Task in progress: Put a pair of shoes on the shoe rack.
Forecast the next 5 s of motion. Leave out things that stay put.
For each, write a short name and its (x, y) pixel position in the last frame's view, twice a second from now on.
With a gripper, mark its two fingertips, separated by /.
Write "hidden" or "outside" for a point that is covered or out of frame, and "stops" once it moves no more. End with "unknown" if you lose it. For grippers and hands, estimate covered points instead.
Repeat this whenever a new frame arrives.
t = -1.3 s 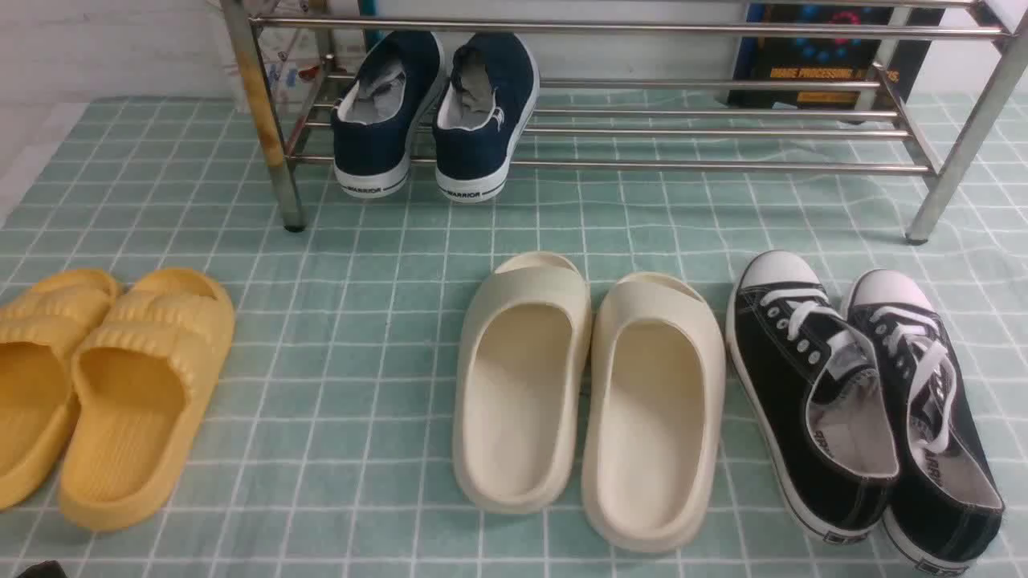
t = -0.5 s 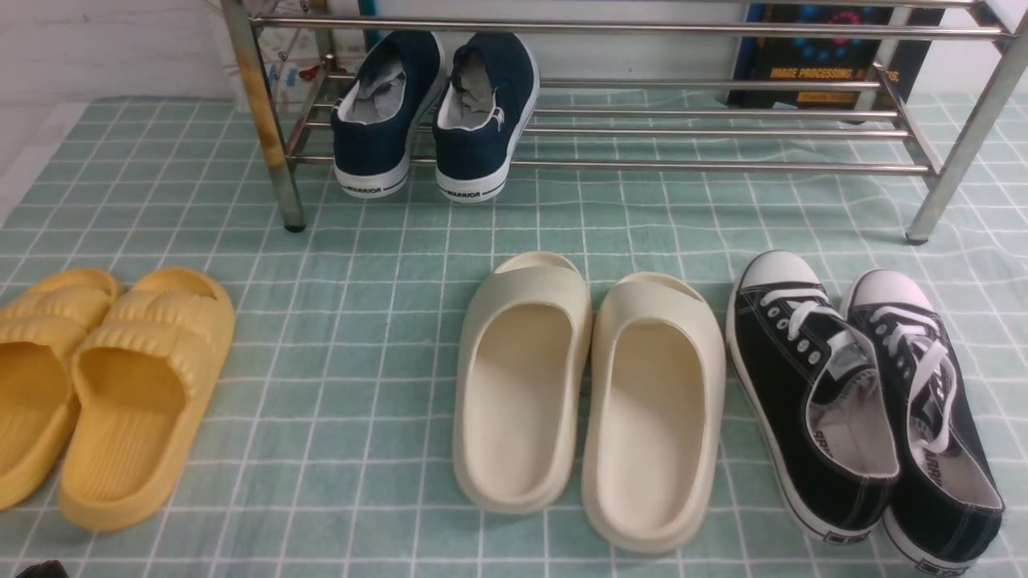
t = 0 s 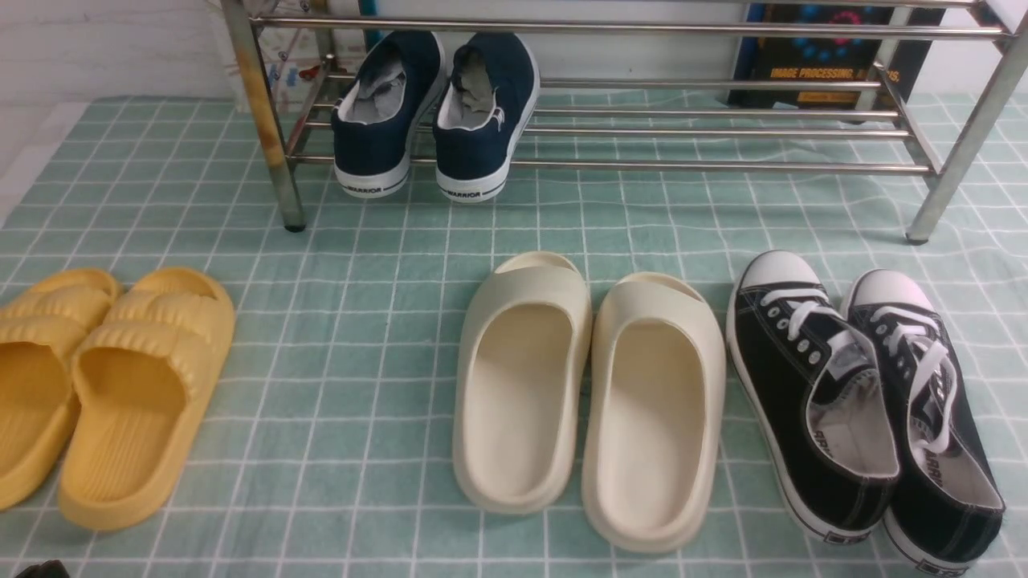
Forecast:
black canvas sneaker: (811, 397) (811, 397) (811, 397) (811, 397) (814, 395) (805, 284) (783, 184) (751, 137) (723, 106) (712, 125) (713, 127)
robot's right gripper: outside outside (1015, 374)/(1016, 374) (817, 451)/(857, 423) (794, 484)/(818, 469) (826, 395)/(829, 394) (780, 253)/(783, 252) (722, 195)/(725, 195) (710, 165)/(712, 164) (691, 144)/(722, 131) (721, 100)/(752, 86)

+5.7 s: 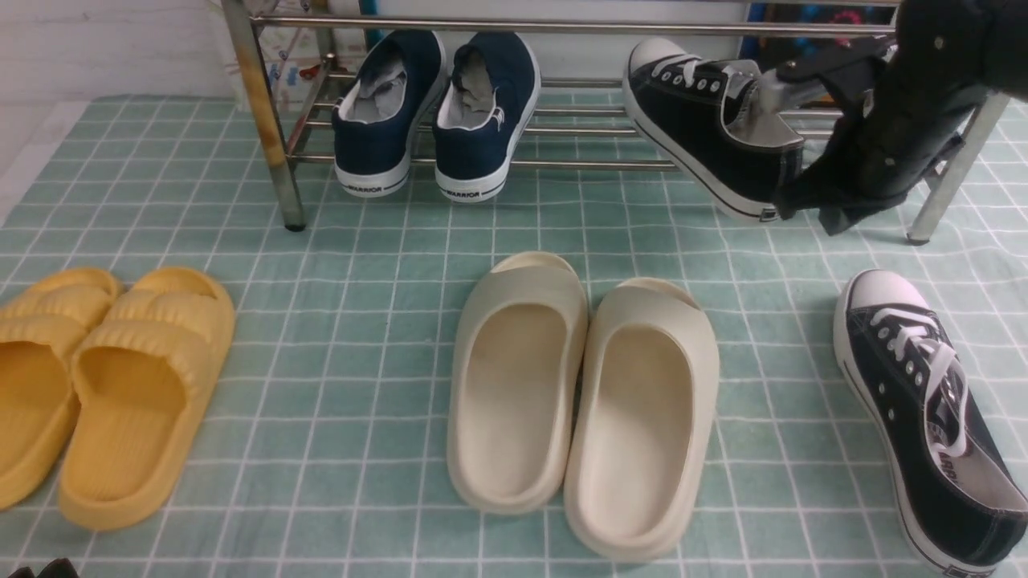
black canvas sneaker: (713, 128) (707, 124) (694, 122) (697, 119) (697, 120) (697, 120) (697, 120) (697, 120) (696, 120) (688, 119) (681, 117)
black canvas sneaker: (928, 422) (928, 422) (928, 422) (928, 422) (928, 422) (928, 422) (928, 422) (927, 352) (873, 230) (827, 185) (782, 139)
robot's right gripper: (824, 225)/(825, 225) (760, 217)/(760, 216) (730, 216)/(730, 216) (719, 191)/(764, 180) (833, 226)/(900, 203) (929, 482)/(996, 462) (913, 502)/(943, 493) (947, 387)/(950, 386) (879, 258)/(882, 257) (812, 182)/(814, 181) (767, 161)/(769, 159)

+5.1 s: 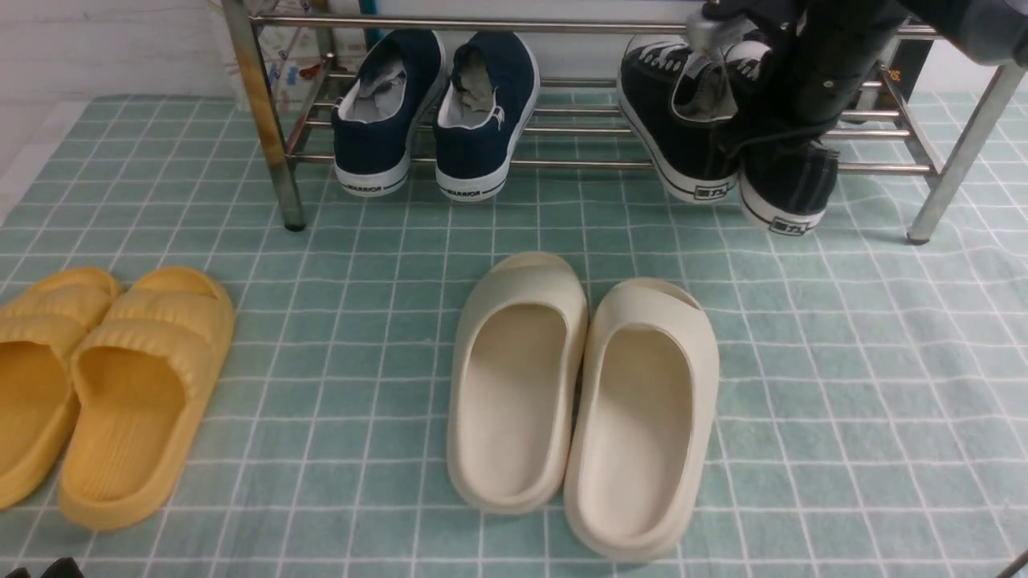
black canvas sneaker: (773, 130) (777, 112) (775, 100) stops
robot's right gripper: (757, 163)/(758, 162) (781, 152)/(783, 151) (772, 131)/(774, 130) (757, 127)/(766, 122) (798, 69)/(846, 47) (923, 40)/(923, 40) outside outside outside outside outside

